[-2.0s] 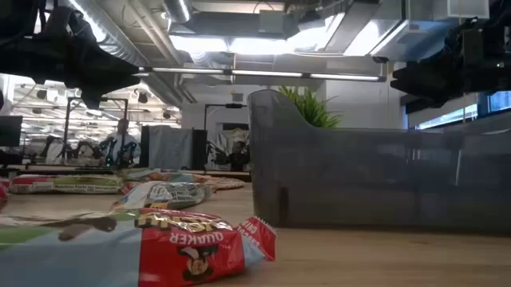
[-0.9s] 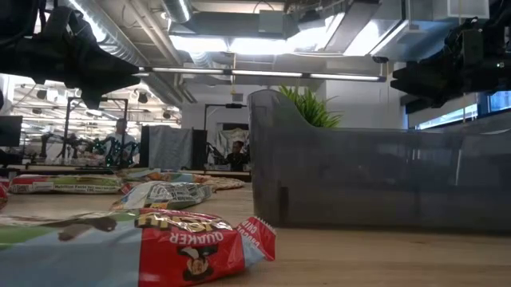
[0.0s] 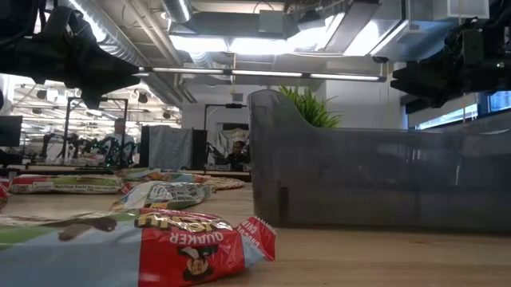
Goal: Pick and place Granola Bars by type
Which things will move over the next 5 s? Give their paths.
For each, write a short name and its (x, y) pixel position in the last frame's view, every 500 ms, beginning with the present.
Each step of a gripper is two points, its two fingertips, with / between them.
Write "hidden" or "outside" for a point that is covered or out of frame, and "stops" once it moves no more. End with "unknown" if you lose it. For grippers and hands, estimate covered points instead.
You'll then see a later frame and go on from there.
robot's left gripper: (140, 81)/(138, 72) (140, 81)/(138, 72) (140, 81)/(138, 72) (140, 81)/(139, 73) (140, 83)/(142, 75) (141, 83)/(142, 74) (143, 95)/(145, 88) (155, 93)/(158, 86) (170, 110)/(174, 105) (173, 106)/(177, 102) (172, 106)/(176, 102)
robot's right gripper: (392, 76)/(390, 84) (392, 76)/(390, 84) (392, 76)/(390, 84) (391, 77)/(390, 86) (390, 78)/(391, 87) (390, 79)/(391, 87) (390, 80)/(392, 88) (390, 77)/(393, 85) (390, 72)/(392, 82) (364, 73)/(368, 80) (342, 97)/(345, 101)

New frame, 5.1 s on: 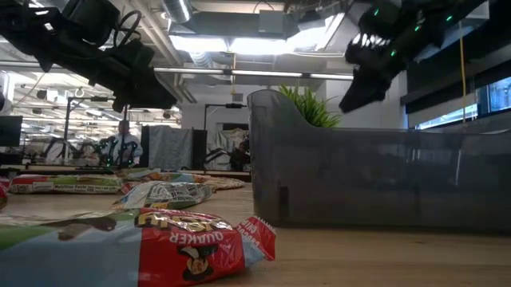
green and orange granola bar: hidden hidden hidden hidden hidden hidden (393, 82) (433, 118) hidden hidden hidden
robot's right gripper: (340, 107)/(343, 112) (336, 158)/(336, 160) (335, 184)/(336, 184) (335, 187)/(336, 187) (340, 180)/(341, 180) (356, 120)/(356, 122) (417, 73)/(416, 79) (434, 128)/(433, 132) (431, 154)/(430, 156) (435, 152)/(433, 157) (374, 84)/(370, 94)

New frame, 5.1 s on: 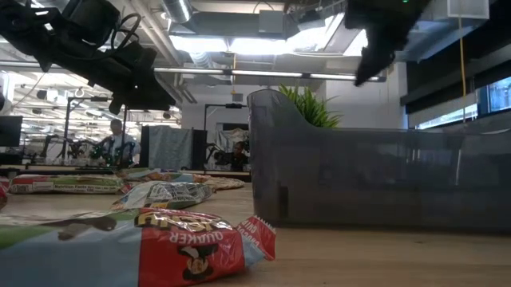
robot's right gripper: (357, 79)/(356, 85) (337, 88)/(346, 92) (328, 135)/(337, 138) (326, 138)/(328, 140) (329, 139)/(325, 139) (340, 161)/(332, 159) (342, 178)/(331, 174) (342, 187)/(334, 184) (343, 185)/(339, 184) (337, 147)/(335, 147) (344, 66)/(342, 70)

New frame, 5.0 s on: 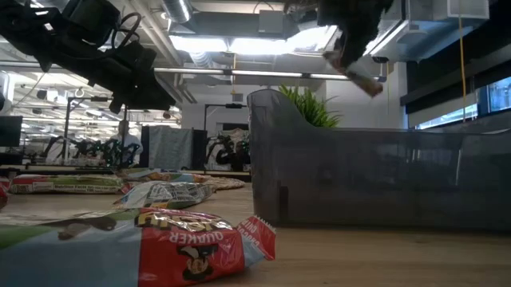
green and orange granola bar: (353, 73) (427, 37) (468, 22) hidden hidden hidden hidden hidden hidden hidden hidden
robot's left gripper: (171, 107)/(175, 103) (171, 107)/(175, 103) (172, 107)/(176, 102) (172, 107)/(176, 102) (172, 107)/(176, 102) (172, 107)/(176, 102) (175, 104)/(178, 99) (175, 105)/(178, 100) (175, 105)/(179, 99) (172, 109)/(181, 94) (168, 137)/(172, 135)
robot's right gripper: (344, 66)/(342, 70) (415, 29)/(409, 38) (443, 24)/(441, 31) outside outside outside outside (445, 36)/(438, 52) (410, 47)/(404, 59) (402, 47)/(397, 57) (395, 52)/(391, 62)

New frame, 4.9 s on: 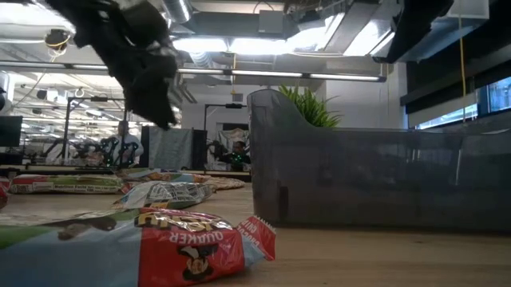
blue granola bar: (139, 175) (139, 175) (139, 175) (142, 172) (165, 149) (216, 76) (263, 8) (375, 72) (348, 147) (353, 168) (361, 188)
robot's left gripper: (169, 130)/(175, 126) (164, 164)/(164, 164) (158, 180)/(156, 183) (157, 181)/(156, 182) (177, 156)/(176, 156) (219, 79)/(218, 75) outside (353, 98)/(358, 92) (349, 164)/(356, 161) (349, 164)/(358, 158) (339, 122)/(352, 104)
robot's right gripper: (393, 53)/(390, 63) (392, 50)/(389, 61) (393, 50)/(389, 61) (393, 51)/(389, 61) (393, 51)/(389, 61) (391, 50)/(388, 60) (373, 35)/(371, 49) (386, 46)/(382, 57) stops

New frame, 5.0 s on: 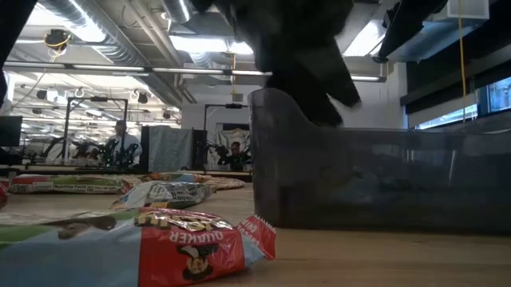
orange and blue granola bar: (175, 179) (175, 179) (175, 179) (175, 179) (175, 179) (176, 174) (208, 100) hidden hidden hidden hidden
robot's left gripper: (339, 122)/(352, 104) (231, 55)/(237, 45) (162, 118)/(173, 119) (184, 157)/(198, 155) (177, 184)/(190, 185) (183, 182)/(186, 182) (235, 72)/(238, 68) outside outside outside outside
robot's right gripper: (388, 47)/(382, 57) (387, 46)/(383, 57) (378, 46)/(377, 56) (373, 43)/(373, 54) (373, 43)/(372, 54) (364, 34)/(363, 46) outside outside outside outside outside

